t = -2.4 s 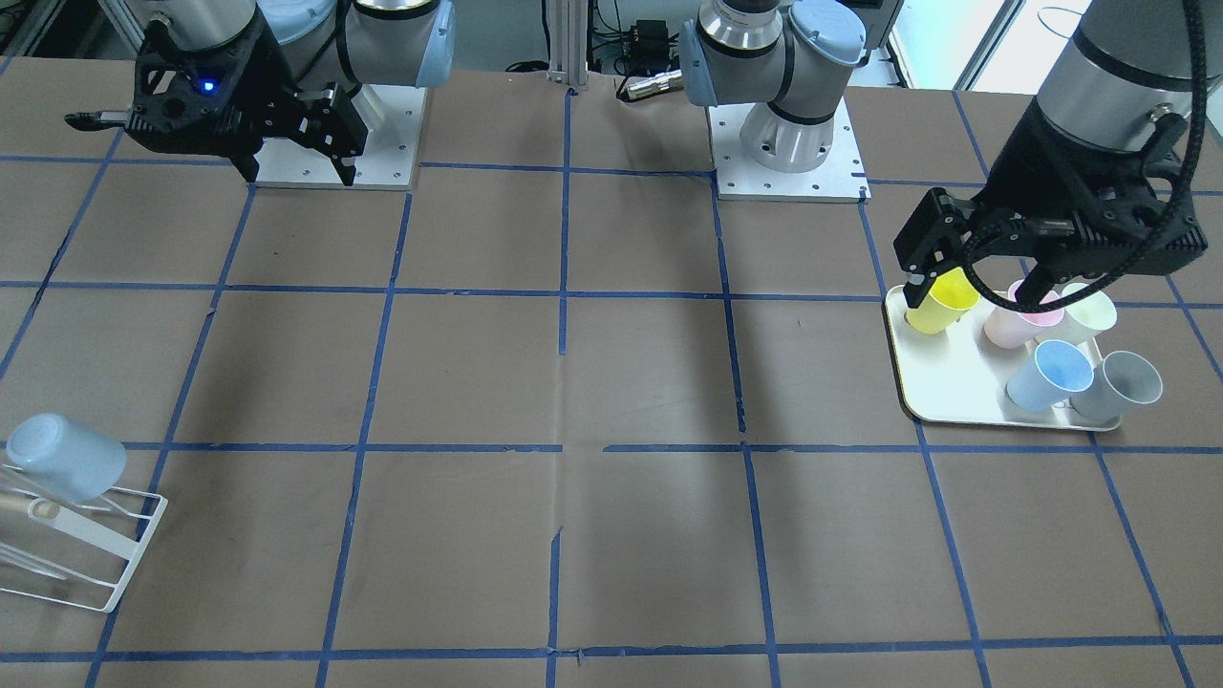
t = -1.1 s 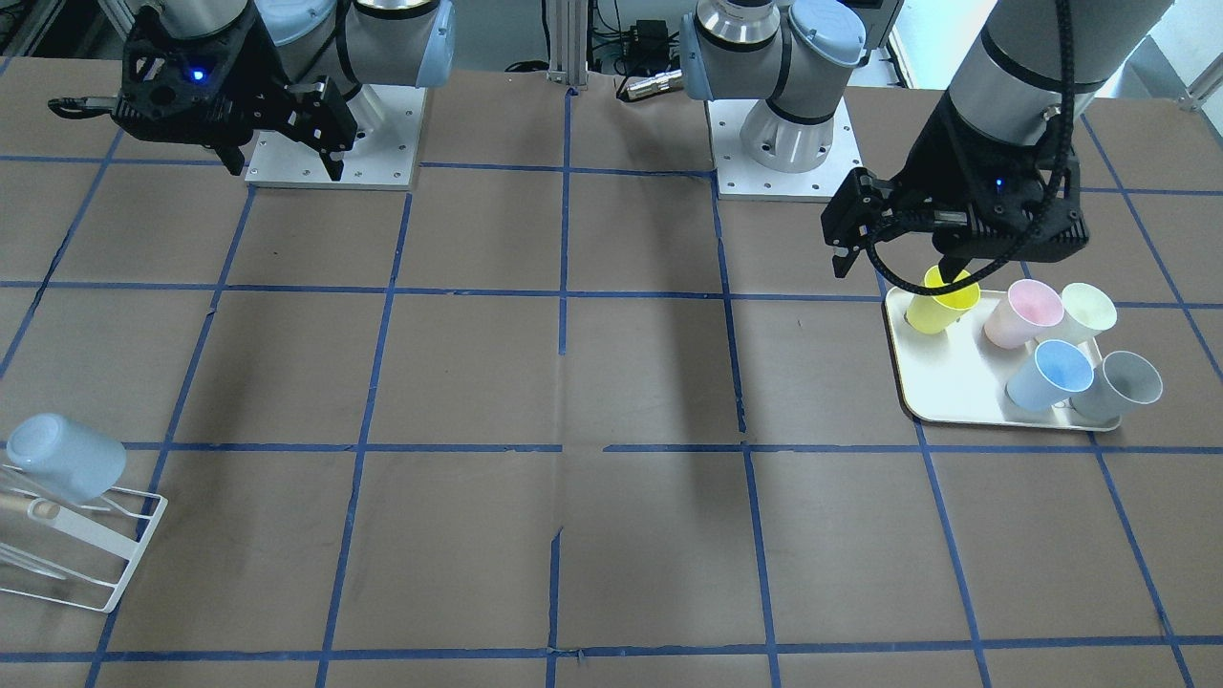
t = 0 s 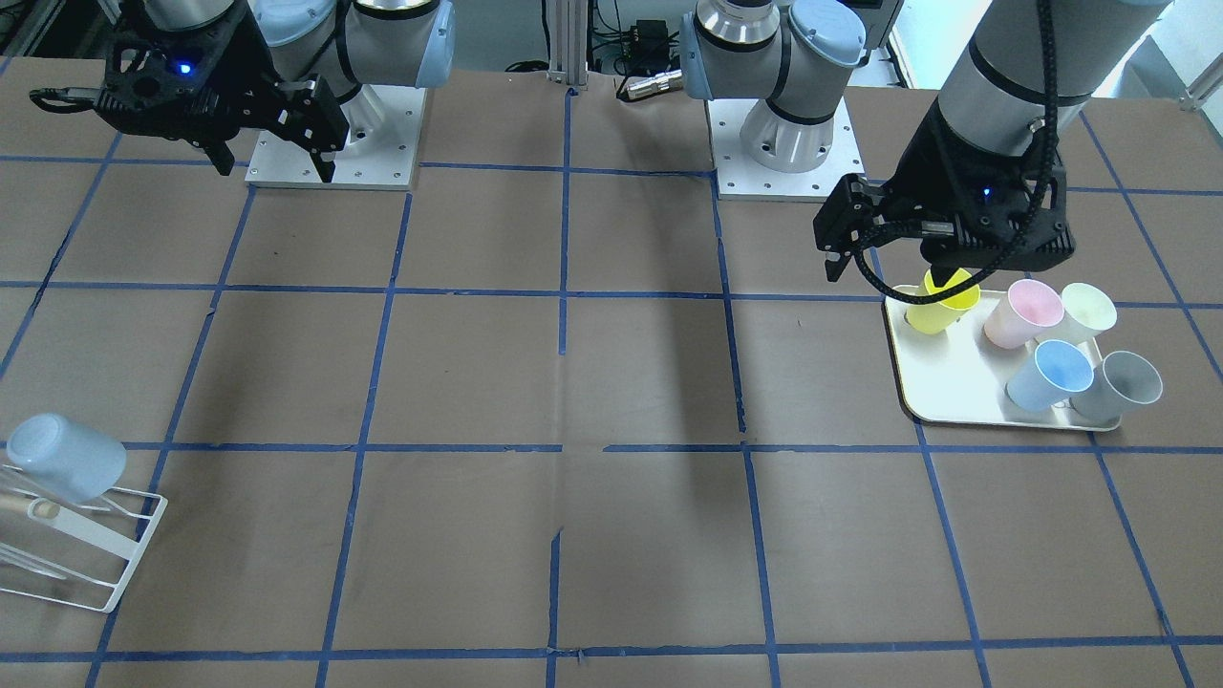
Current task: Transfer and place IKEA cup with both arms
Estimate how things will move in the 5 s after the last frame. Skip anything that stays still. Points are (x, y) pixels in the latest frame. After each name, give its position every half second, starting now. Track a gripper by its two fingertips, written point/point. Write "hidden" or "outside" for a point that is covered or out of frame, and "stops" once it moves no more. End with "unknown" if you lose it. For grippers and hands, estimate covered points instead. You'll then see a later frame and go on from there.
robot's right gripper: (332, 178)/(242, 173) (332, 181)/(242, 175) (310, 186)/(220, 178) (256, 207)/(165, 197) (146, 274)/(54, 268) (104, 349)/(10, 352) (98, 397)/(8, 401) (108, 410)/(20, 414) (116, 418)/(31, 422) (116, 423)/(32, 426) (113, 440)/(29, 442)

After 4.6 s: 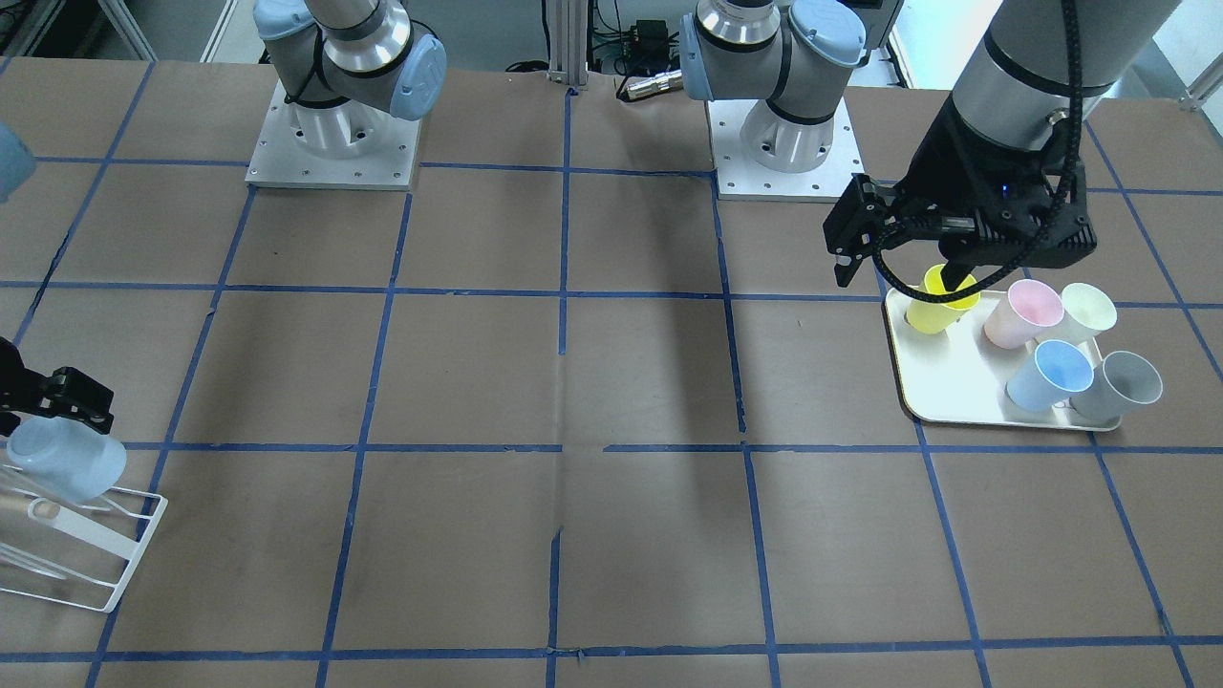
light blue cup: (65, 457) (65, 457) (65, 457) (65, 457) (65, 457) (62, 454) (51, 444) (39, 434) (57, 417) (172, 377) (287, 337)
robot's left gripper: (941, 282)/(845, 278) (941, 282)/(845, 278) (941, 282)/(845, 278) (940, 282)/(845, 278) (940, 282)/(845, 278) (941, 281)/(845, 277) (941, 281)/(845, 277) (943, 281)/(847, 277) (946, 281)/(849, 276) (948, 278)/(854, 271) (949, 255)/(855, 242)
robot's right gripper: (116, 423)/(32, 426) (113, 443)/(28, 445) (114, 444)/(30, 445) (122, 437)/(40, 439) (115, 442)/(35, 444) (109, 446)/(36, 447) (98, 445)/(37, 446) (75, 435)/(11, 436) (53, 400)/outside (59, 344)/outside (249, 322)/(202, 342)

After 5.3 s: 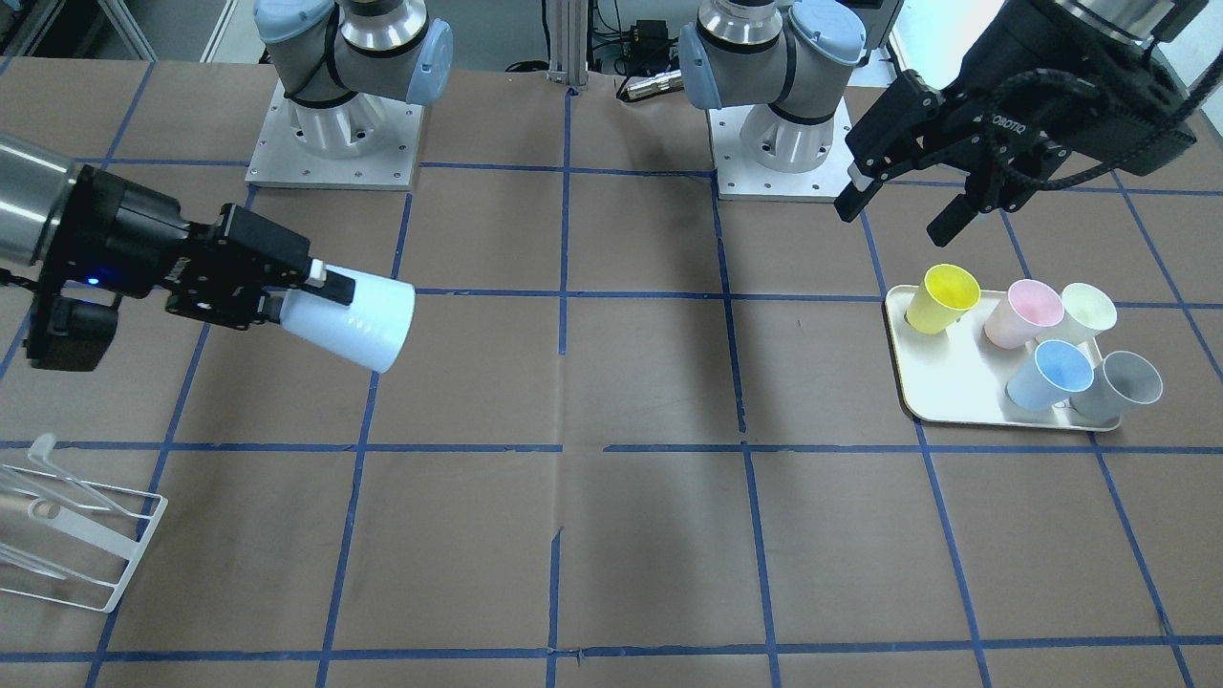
light blue cup: (350, 315) (486, 259) (584, 219) (603, 212) (622, 206) stops
robot's left gripper: (929, 239)/(845, 217) (849, 217)/(809, 155) (812, 203)/(768, 104) (739, 151)/(688, 35) (726, 156)/(672, 43) (742, 186)/(684, 75) (750, 211)/(691, 96) (718, 208)/(664, 94) (672, 201)/(620, 89) (666, 196)/(614, 94) (655, 184)/(617, 113)
robot's right gripper: (360, 293)/(329, 318) (503, 228)/(493, 250) (581, 203)/(577, 215) (608, 193)/(606, 200) stops

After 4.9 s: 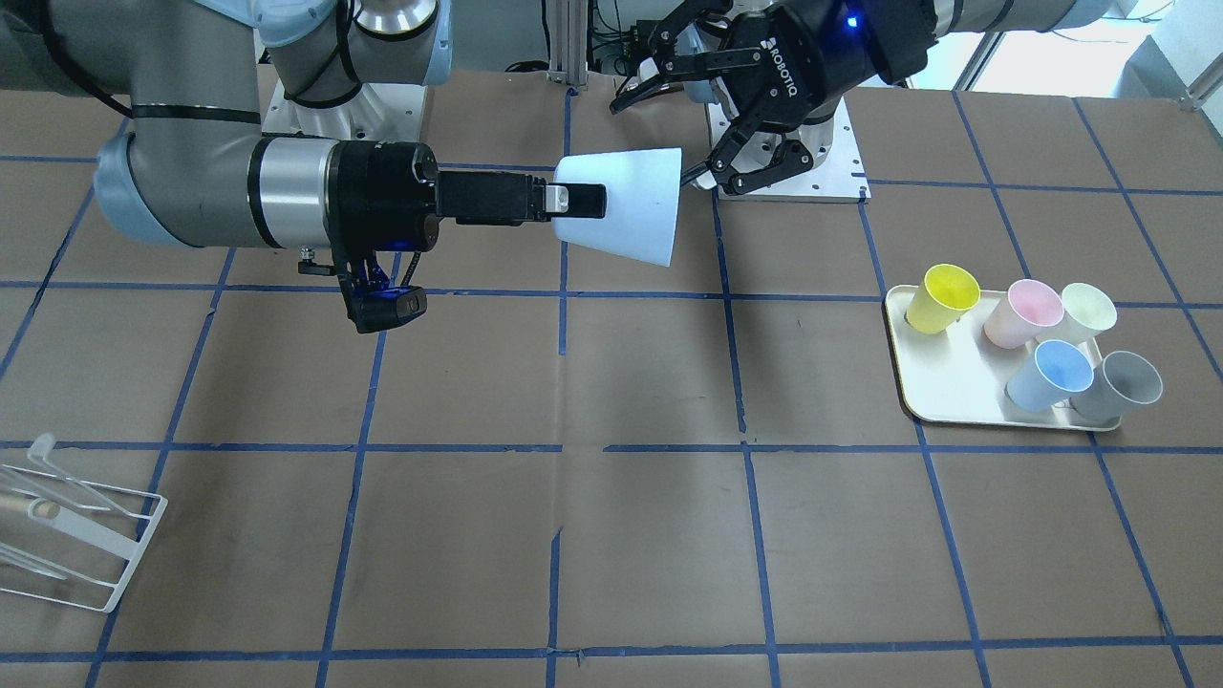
light blue cup: (621, 206) (622, 198) (624, 193) (634, 196) (653, 205) (672, 215) (732, 234) (841, 267) (951, 300) (1012, 330) (1001, 358)
robot's left gripper: (656, 189)/(616, 113) (646, 169)/(624, 129) (640, 153)/(630, 136) (639, 145)/(632, 132) (638, 134)/(634, 126) (650, 139)/(647, 135) (715, 208)/(712, 205) (892, 276)/(889, 275) (976, 301)/(973, 301) (996, 326)/(994, 325) (981, 356)/(978, 356)
robot's right gripper: (607, 199)/(605, 201) (607, 199)/(605, 201) (607, 199)/(605, 201) (607, 199)/(605, 200) (598, 192)/(597, 190) (577, 205)/(579, 194) (465, 249)/(464, 229) (399, 243)/(361, 218) (314, 212)/(254, 180) (338, 247)/(259, 216) (352, 262)/(267, 242)

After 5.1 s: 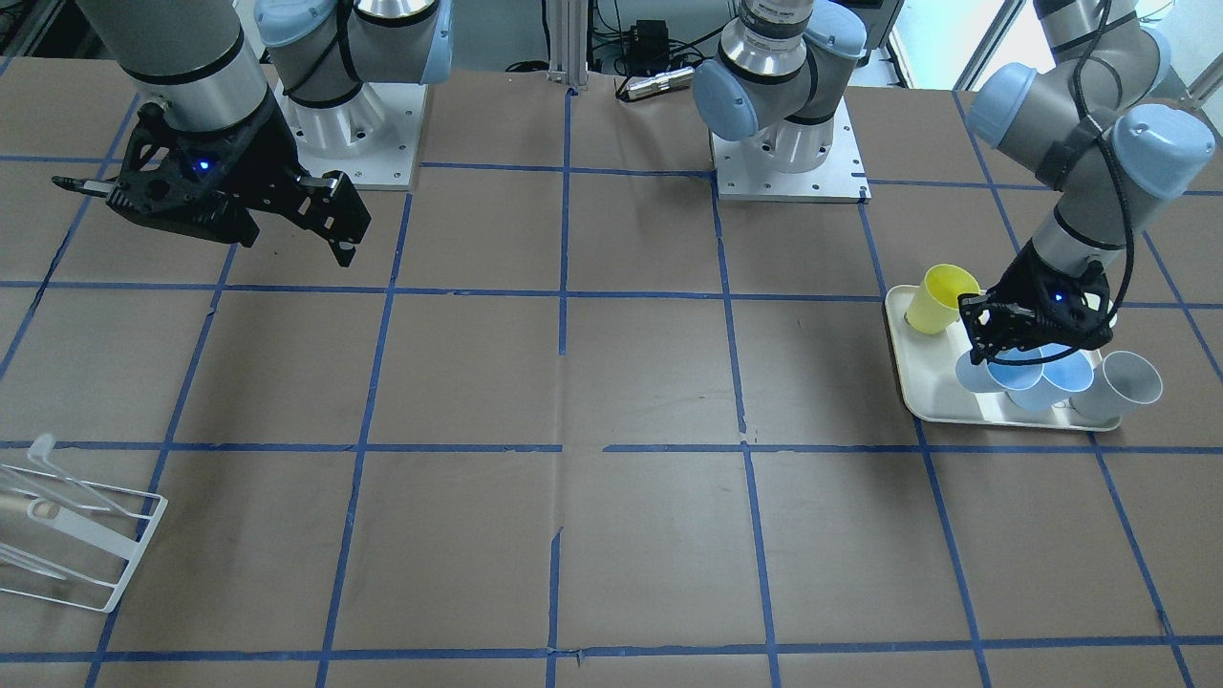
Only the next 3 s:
light blue cup: (997, 365) (981, 365) (965, 365) stops
robot's left gripper: (976, 359)/(974, 359) (967, 362)/(962, 361) (1008, 364)/(963, 357) (1033, 335)/(957, 330) (908, 253)/(811, 250) (920, 251)/(827, 252) (937, 249)/(844, 246)
robot's right gripper: (351, 258)/(265, 241) (352, 244)/(264, 231) (346, 248)/(257, 235) (344, 240)/(257, 227) (346, 234)/(259, 221) (342, 233)/(254, 218) (338, 228)/(249, 213)

